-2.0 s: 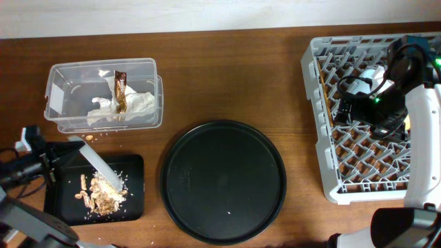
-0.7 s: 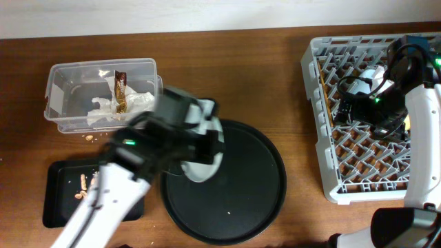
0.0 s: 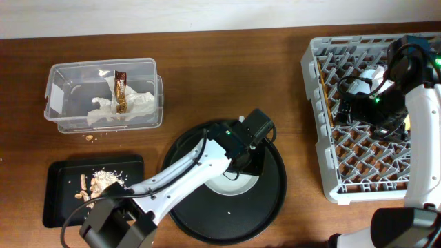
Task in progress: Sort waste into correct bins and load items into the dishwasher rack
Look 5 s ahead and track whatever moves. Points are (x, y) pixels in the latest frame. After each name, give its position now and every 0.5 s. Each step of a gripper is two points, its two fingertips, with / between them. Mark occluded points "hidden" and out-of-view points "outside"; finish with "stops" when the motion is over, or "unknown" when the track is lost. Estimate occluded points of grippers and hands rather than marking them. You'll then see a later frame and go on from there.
pale grey plate: (229, 165) (229, 165) (229, 165) (229, 165) (229, 165) (229, 165) (228, 168) (250, 134) (334, 66) (352, 48) (333, 52)
robot's left gripper: (245, 166)/(260, 167) (170, 136)/(201, 127) (84, 152)/(115, 123) stops
robot's right gripper: (335, 124)/(372, 137) (335, 124)/(372, 137) (326, 106)/(360, 121) (252, 164)/(281, 163) (249, 161)/(268, 162) (253, 170)/(268, 171) (258, 172)/(258, 172) (284, 139)/(284, 139) (389, 77)/(389, 77) (380, 65)/(380, 65) (370, 60)/(370, 60)

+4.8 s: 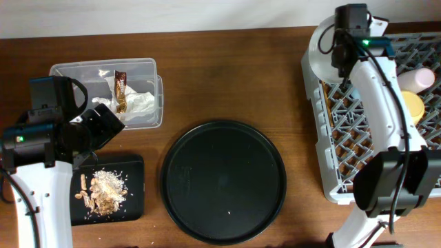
pale grey plate: (331, 50) (334, 55) (334, 60) stops
robot's right gripper: (364, 61)/(365, 61) (376, 60)/(376, 60) (361, 68)/(366, 69) (352, 49)/(385, 59) (321, 120)/(363, 130) (298, 166)/(334, 177) (321, 208)/(359, 211) (324, 214)/(362, 216) (332, 182)/(372, 181) (297, 159)/(329, 149) (304, 151)/(336, 147)

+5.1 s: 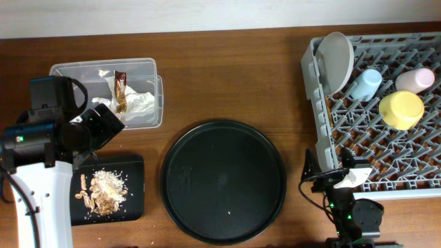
robot's left gripper: (84, 152)/(115, 124) (84, 152)/(115, 124) (84, 152)/(115, 124) (84, 152)/(115, 124) (83, 168)/(116, 139) (109, 180)/(140, 165) (123, 168)/(153, 162) (118, 157)/(153, 156) stops

